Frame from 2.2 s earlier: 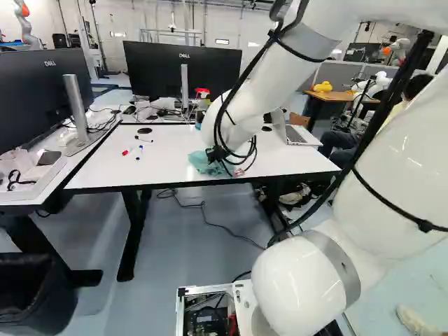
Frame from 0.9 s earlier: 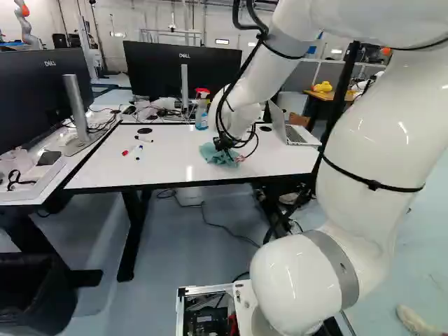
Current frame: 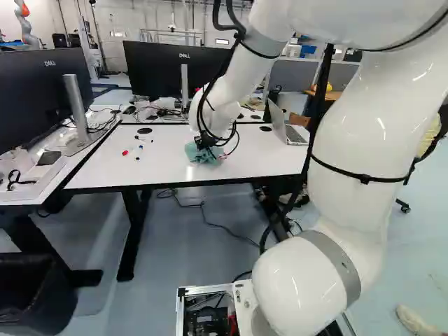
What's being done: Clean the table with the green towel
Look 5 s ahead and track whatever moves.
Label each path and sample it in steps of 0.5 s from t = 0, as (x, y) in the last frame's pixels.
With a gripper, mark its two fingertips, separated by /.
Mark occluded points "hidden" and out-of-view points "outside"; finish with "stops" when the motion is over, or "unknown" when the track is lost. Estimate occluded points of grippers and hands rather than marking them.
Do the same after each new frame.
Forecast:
green towel: (204, 153) (199, 157) (199, 162) (208, 163) (213, 163) (215, 161) (221, 158) (228, 154) (234, 150) (235, 147) (235, 146)
robot's right gripper: (200, 151)/(202, 151) (195, 156)/(197, 156) (198, 162)/(200, 162) (209, 164)/(211, 164) (214, 161)/(216, 160) (215, 156)/(217, 155) (224, 147)/(227, 147) (231, 142)/(233, 142) (235, 137)/(237, 137) stops

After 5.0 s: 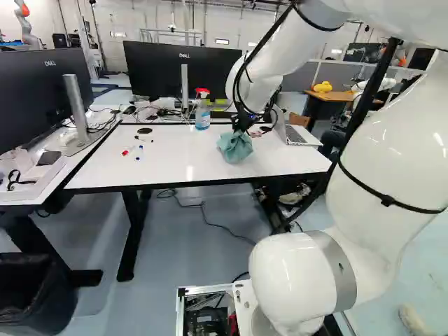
green towel: (235, 146) (226, 143) (217, 144) (211, 150) (208, 155) (208, 156) (208, 158) (208, 158) (207, 159) (207, 158) (212, 156)
robot's right gripper: (235, 134)/(237, 134) (226, 132)/(228, 132) (215, 129)/(217, 129) (211, 139)/(213, 138) (207, 147)/(209, 146) (207, 153)/(209, 153) (207, 156)/(209, 155) (208, 159)/(210, 159) (208, 160)/(210, 160) (204, 158)/(206, 158) (208, 153)/(210, 153)

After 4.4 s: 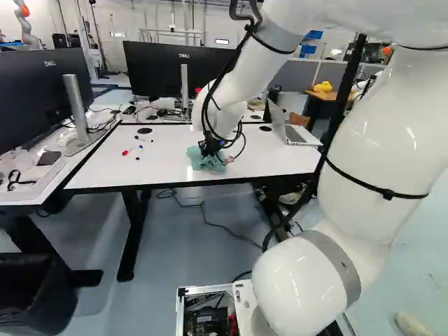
green towel: (206, 159) (211, 157) (216, 155) (217, 156) (209, 158) (205, 155) (206, 152) (209, 153) (213, 156) (209, 157) (206, 157)
robot's right gripper: (204, 159)/(206, 159) (206, 154)/(208, 153) (216, 153)/(218, 153) (217, 157)/(219, 157) (208, 159)/(210, 158) (201, 155)/(203, 155) (204, 150)/(206, 150) (214, 152)/(216, 152) (215, 157)/(217, 157) (205, 158)/(207, 157) (204, 155)/(206, 155)

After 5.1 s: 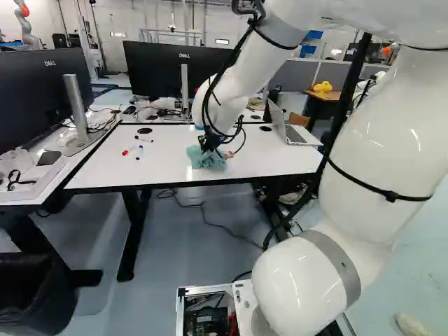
green towel: (206, 157) (208, 157) (213, 155) (223, 155) (229, 152) (232, 149) (233, 148) (238, 146) (241, 143) (243, 138) (243, 137)
robot's right gripper: (204, 154)/(206, 153) (206, 153)/(208, 152) (213, 146)/(215, 145) (224, 144)/(226, 144) (230, 140)/(232, 140) (234, 137)/(236, 137) (234, 137)/(236, 137) (239, 136)/(241, 136) (242, 131)/(244, 131) (243, 127)/(245, 127) (244, 124)/(245, 124)

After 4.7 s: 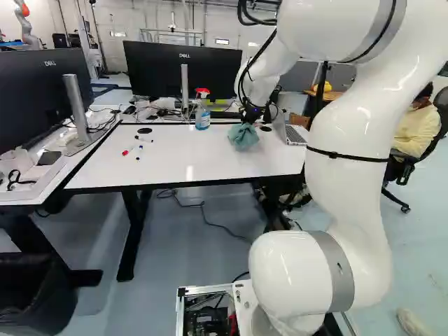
robot's right gripper: (244, 126)/(245, 126) (243, 122)/(245, 122) (242, 121)/(244, 121) (234, 119)/(253, 121) (233, 119)/(255, 120) (232, 119)/(255, 121) (232, 120)/(255, 122) (231, 123)/(255, 124) (230, 128)/(255, 129) (230, 136)/(257, 137) (229, 144)/(258, 144)

